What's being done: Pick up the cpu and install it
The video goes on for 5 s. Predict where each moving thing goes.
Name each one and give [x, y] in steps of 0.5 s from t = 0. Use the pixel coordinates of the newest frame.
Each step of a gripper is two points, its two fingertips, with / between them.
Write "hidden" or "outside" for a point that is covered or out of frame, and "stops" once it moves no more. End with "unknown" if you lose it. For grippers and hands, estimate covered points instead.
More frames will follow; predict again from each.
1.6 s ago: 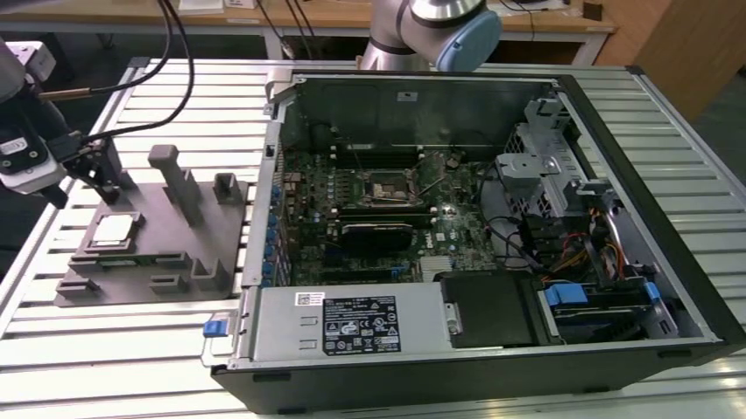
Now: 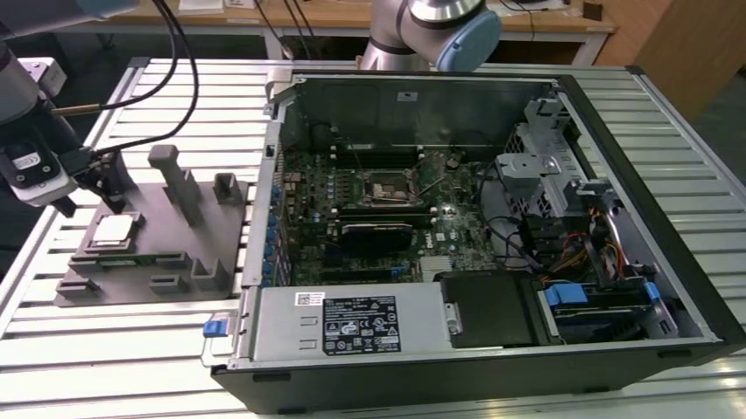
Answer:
gripper: [126, 215]/[84, 218] [128, 218]/[86, 221] [131, 220]/[90, 223] [134, 223]/[93, 225] [135, 225]/[95, 228] [137, 228]/[97, 230] [139, 229]/[99, 232] [140, 230]/[100, 233] [141, 232]/[101, 234] stops

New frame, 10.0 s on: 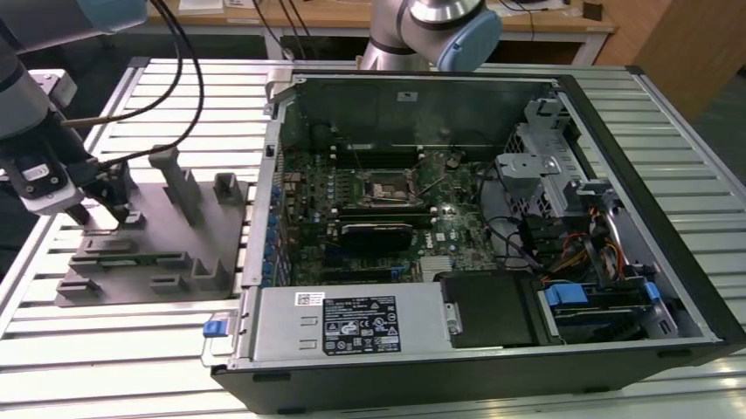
silver square CPU: [103, 219] [96, 210] [89, 202] [82, 193] [75, 185] [70, 180] [67, 177] [64, 174] [60, 171] [52, 162] [43, 152]
gripper: [129, 224]/[97, 226] [122, 215]/[89, 217] [115, 206]/[81, 208] [109, 198]/[74, 200] [102, 189]/[66, 191] [97, 183]/[60, 185] [97, 182]/[60, 184] [96, 181]/[58, 183] [92, 176]/[54, 178] [86, 168]/[47, 170] [79, 159]/[38, 161]

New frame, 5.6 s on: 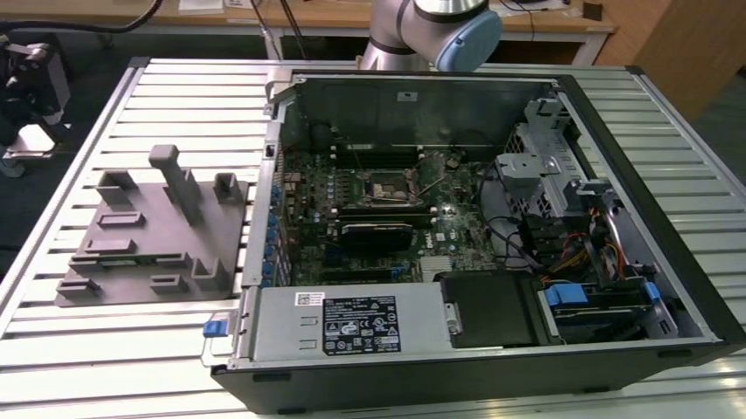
silver square CPU: [33, 141] [19, 122] [24, 122] [31, 122] [40, 122] [48, 122] [57, 122] [69, 122] [79, 122] [86, 122] [98, 122]
gripper: [68, 145]/[26, 147] [58, 132]/[14, 133] [61, 132]/[18, 133] [71, 132]/[27, 133] [80, 131]/[37, 133] [86, 131]/[43, 133] [95, 131]/[52, 133] [107, 131]/[64, 133] [116, 131]/[73, 133] [121, 131]/[79, 133] [131, 131]/[89, 133]

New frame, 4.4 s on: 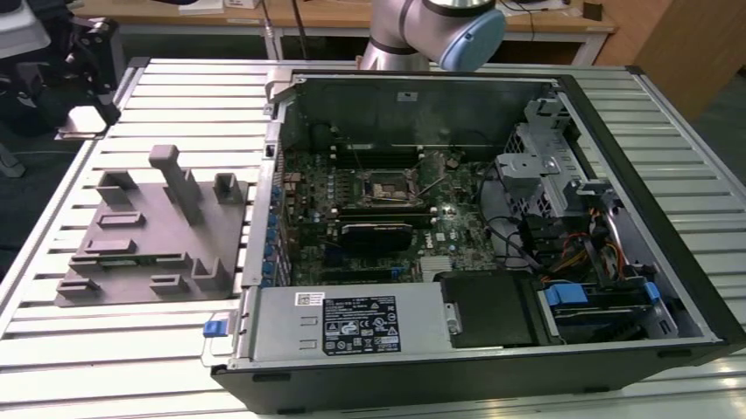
silver square CPU: [84, 122] [96, 122] [107, 122] [117, 122] [127, 122] [137, 122] [146, 122] [156, 122] [166, 122] [175, 122] [185, 122]
gripper: [120, 131]/[77, 133] [129, 131]/[87, 133] [140, 131]/[98, 133] [150, 131]/[108, 133] [158, 131]/[117, 133] [167, 131]/[125, 133] [176, 131]/[135, 133] [185, 131]/[144, 133] [194, 131]/[153, 133] [204, 131]/[163, 133] [214, 131]/[173, 133]

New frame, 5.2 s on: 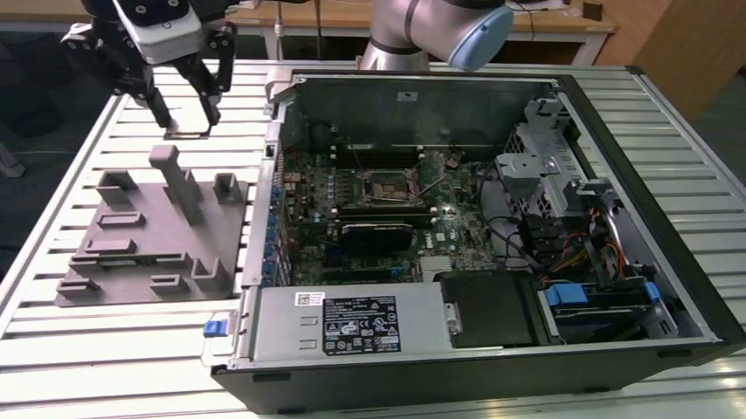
silver square CPU: [189, 122] [200, 122] [212, 122] [224, 122] [235, 122] [247, 122] [259, 122] [271, 122] [285, 122] [301, 121] [317, 120]
gripper: [217, 131]/[177, 133] [227, 131]/[186, 133] [239, 131]/[199, 132] [251, 131]/[211, 133] [262, 131]/[222, 133] [273, 131]/[233, 133] [284, 131]/[245, 133] [296, 131]/[257, 133] [307, 131]/[269, 132] [321, 130]/[282, 132] [339, 129]/[301, 130]

